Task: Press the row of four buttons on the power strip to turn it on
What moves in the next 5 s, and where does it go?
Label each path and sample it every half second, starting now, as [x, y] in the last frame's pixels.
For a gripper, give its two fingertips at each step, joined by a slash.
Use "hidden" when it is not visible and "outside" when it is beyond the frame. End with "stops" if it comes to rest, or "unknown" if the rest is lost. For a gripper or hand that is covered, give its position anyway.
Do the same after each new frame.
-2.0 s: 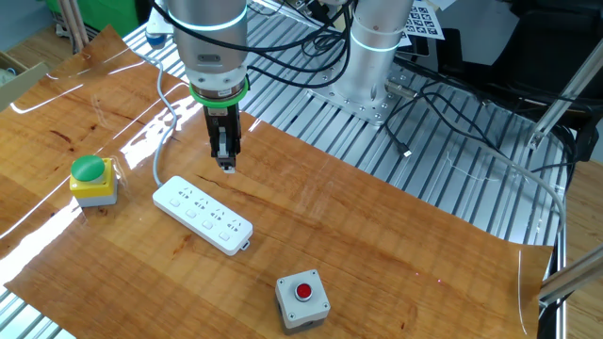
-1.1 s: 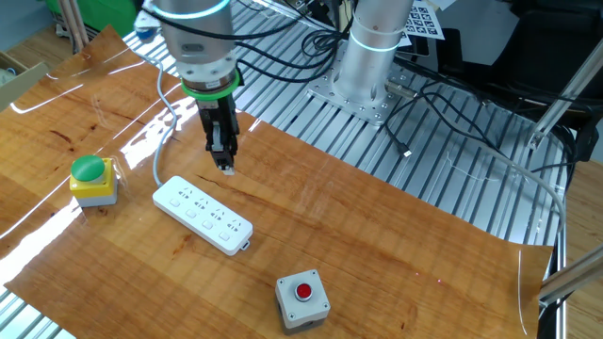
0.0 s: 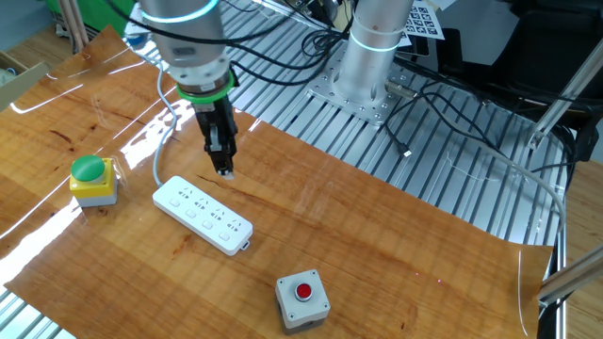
gripper: [229, 175]/[231, 152] [213, 188]/[219, 164] [191, 204]/[202, 179] [181, 208]/[195, 185] [172, 215]/[188, 189] [171, 217]/[188, 187] [171, 216]/[186, 192] [172, 215]/[187, 192] [170, 218]/[189, 186] [173, 205]/[191, 173] [171, 195]/[190, 165]

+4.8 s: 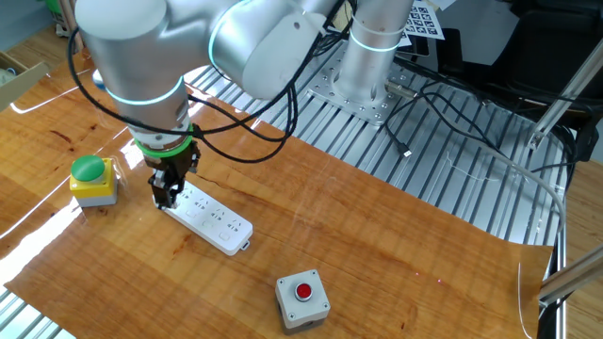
gripper: [173, 204]/[191, 172] [171, 194]/[190, 164] [173, 193]/[193, 164] [174, 196]/[194, 167] [176, 196]/[196, 167] [176, 197]/[196, 169] [176, 198]/[197, 170] [176, 199]/[196, 171] [177, 201]/[197, 173] [178, 201]/[199, 173] [183, 199]/[209, 164]

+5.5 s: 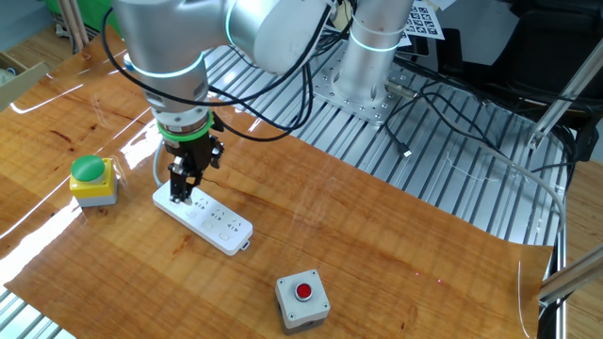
gripper: [188, 202]/[215, 167] [191, 206]/[218, 171] [192, 208]/[219, 173] [193, 213]/[220, 179] [194, 212]/[222, 178] [204, 209]/[233, 174] [207, 211]/[237, 177] [208, 215]/[233, 188] [209, 217]/[234, 189] [205, 221]/[236, 187] [205, 224]/[236, 189]

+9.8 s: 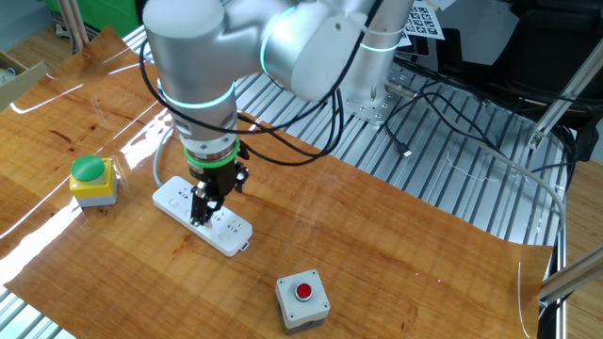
gripper: [209, 225]/[239, 192] [211, 224]/[241, 191] [216, 223]/[247, 189] [220, 224]/[252, 190] [224, 227]/[255, 193] [224, 229]/[255, 196] [227, 230]/[257, 196] [227, 234]/[257, 200] [228, 234]/[258, 202] [232, 234]/[262, 200] [232, 234]/[262, 200]

